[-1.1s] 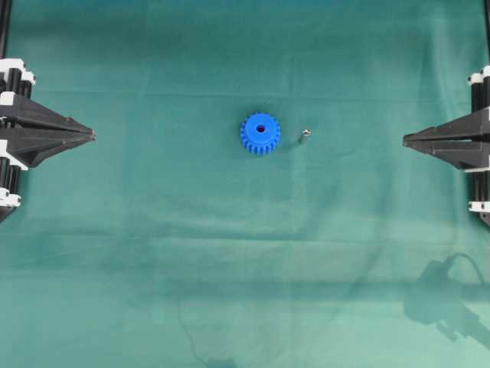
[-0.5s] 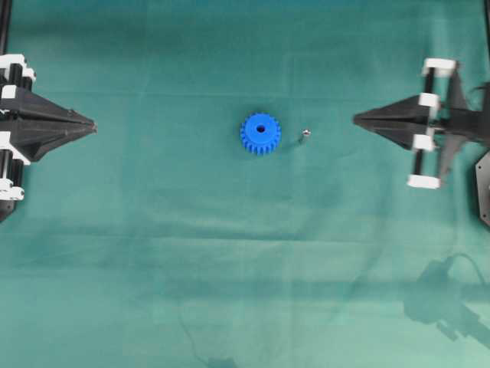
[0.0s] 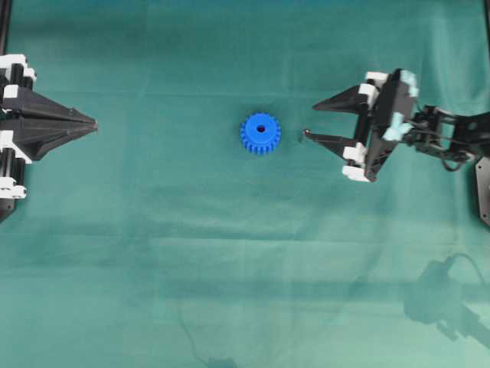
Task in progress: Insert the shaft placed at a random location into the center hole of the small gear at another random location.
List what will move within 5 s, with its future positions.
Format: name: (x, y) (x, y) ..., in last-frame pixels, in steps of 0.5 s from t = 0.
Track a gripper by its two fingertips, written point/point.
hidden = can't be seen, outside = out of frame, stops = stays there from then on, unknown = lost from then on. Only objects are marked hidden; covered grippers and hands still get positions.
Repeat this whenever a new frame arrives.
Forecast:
small metal shaft: (305, 136) (305, 136) (304, 133) (301, 122) (266, 114) (256, 115) (255, 118) (258, 114) (259, 117) stops
robot's right gripper: (293, 120)/(304, 87) (286, 121)/(292, 103) (284, 117)/(288, 106) (280, 106)/(283, 94) (240, 96)/(244, 84) (233, 98)/(237, 86) (234, 104)/(238, 91) (236, 95)/(240, 83) (237, 101)/(240, 89) (236, 106)/(239, 94) (234, 101)/(238, 88)

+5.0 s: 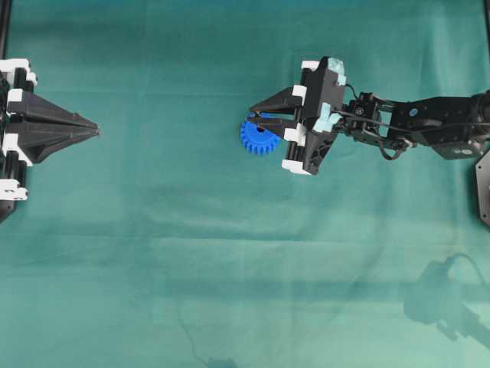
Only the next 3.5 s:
small metal shaft: (257, 117) (259, 123) (260, 127) (261, 129) stops
robot's right gripper: (234, 101)/(238, 89) (235, 105)/(239, 93) (237, 112)/(241, 100) (238, 114)/(242, 102) (235, 124)/(246, 92) (233, 112)/(246, 70) (270, 116)/(282, 72) (327, 131)/(335, 85)

